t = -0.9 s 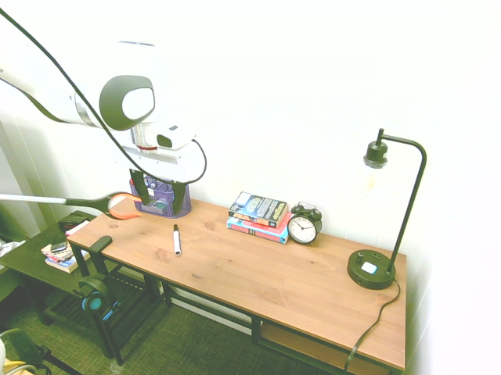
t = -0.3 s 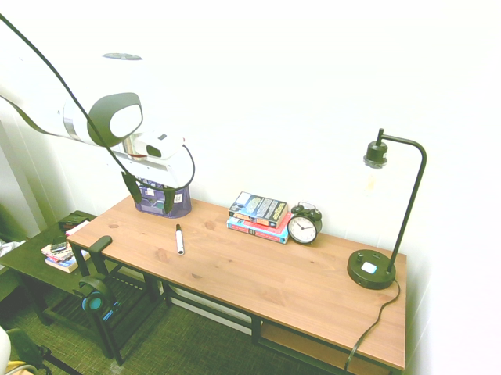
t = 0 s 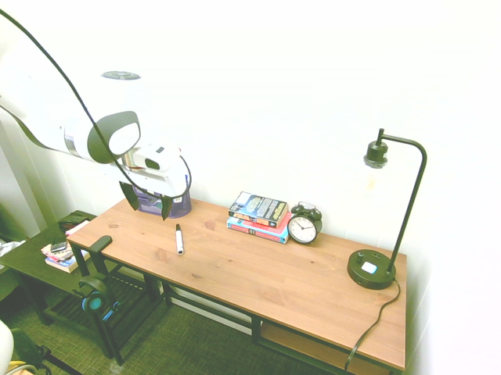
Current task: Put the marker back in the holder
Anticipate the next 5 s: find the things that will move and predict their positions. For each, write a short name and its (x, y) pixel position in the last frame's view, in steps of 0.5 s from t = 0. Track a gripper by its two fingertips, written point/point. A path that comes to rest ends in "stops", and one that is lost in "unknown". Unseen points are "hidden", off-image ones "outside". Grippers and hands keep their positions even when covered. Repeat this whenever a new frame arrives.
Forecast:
white marker with black cap: (179, 239) (179, 239) (179, 239) (179, 239) (176, 234) (172, 226) (168, 218) (159, 194) (154, 175) (156, 174) (156, 178)
gripper: (165, 219)/(138, 210) (173, 238)/(146, 231) (185, 237)/(159, 233) (188, 243)/(162, 240) (182, 245)/(166, 243) (178, 244)/(174, 244) (169, 225)/(167, 225) (142, 183)/(140, 182) (148, 175)/(147, 173) (146, 174)/(146, 172) (148, 180)/(149, 177)

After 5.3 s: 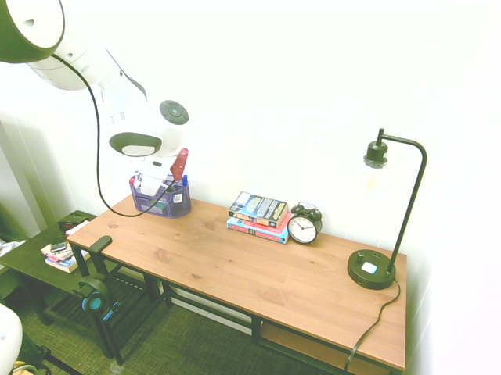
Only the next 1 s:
gripper: (153, 182)/(153, 180) (162, 182)/(163, 180) (163, 182)/(164, 178)

